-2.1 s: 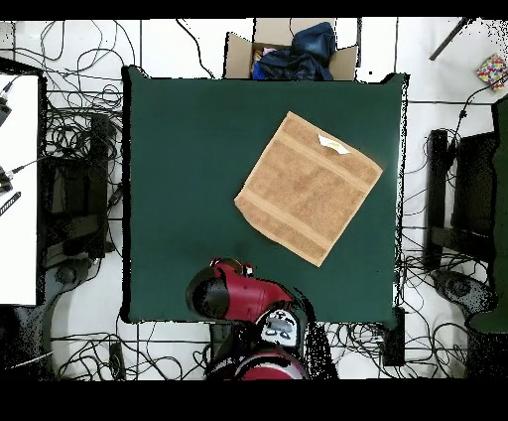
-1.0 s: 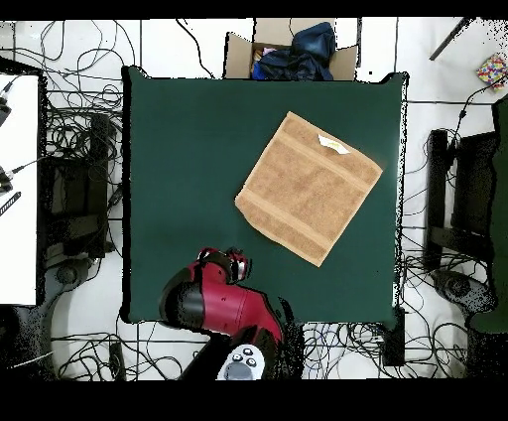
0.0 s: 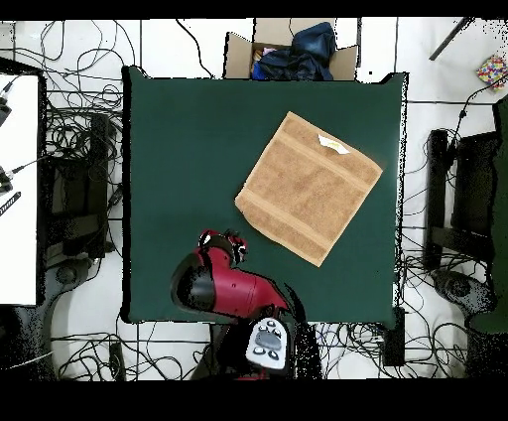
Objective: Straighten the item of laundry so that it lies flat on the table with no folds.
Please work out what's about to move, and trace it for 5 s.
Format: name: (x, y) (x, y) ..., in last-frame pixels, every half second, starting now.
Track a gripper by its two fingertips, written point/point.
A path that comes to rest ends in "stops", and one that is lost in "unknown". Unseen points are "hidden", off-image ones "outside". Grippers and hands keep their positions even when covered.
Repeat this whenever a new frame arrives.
gripper: (233, 231)/(233, 231) (230, 237)/(230, 237) (236, 231)/(236, 231) (227, 235)/(227, 235) (226, 231)/(226, 231) (245, 213)/(245, 213) (267, 202)/(267, 202) (279, 210)/(279, 210) stops

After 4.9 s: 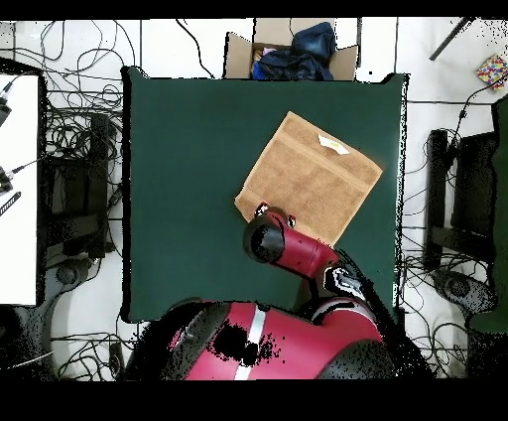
gripper: (277, 211)/(277, 211) (274, 212)/(274, 212) (265, 218)/(265, 218) (252, 234)/(252, 234) (247, 248)/(247, 248) (243, 263)/(243, 263) (241, 252)/(241, 252) (223, 239)/(223, 239) (198, 223)/(198, 223) (198, 223)/(198, 223) (192, 243)/(192, 243)

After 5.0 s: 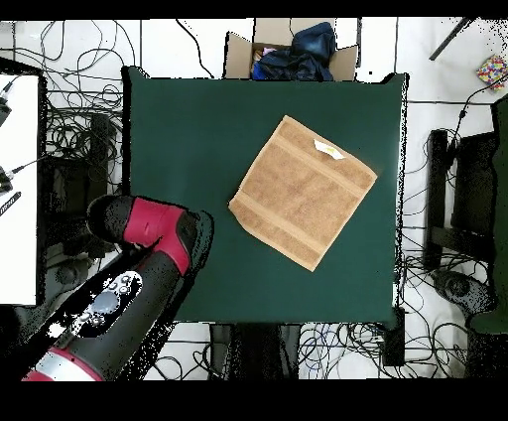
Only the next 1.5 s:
gripper: (193, 242)/(193, 242) (193, 235)/(193, 235) (219, 211)/(219, 211) (234, 203)/(234, 203)

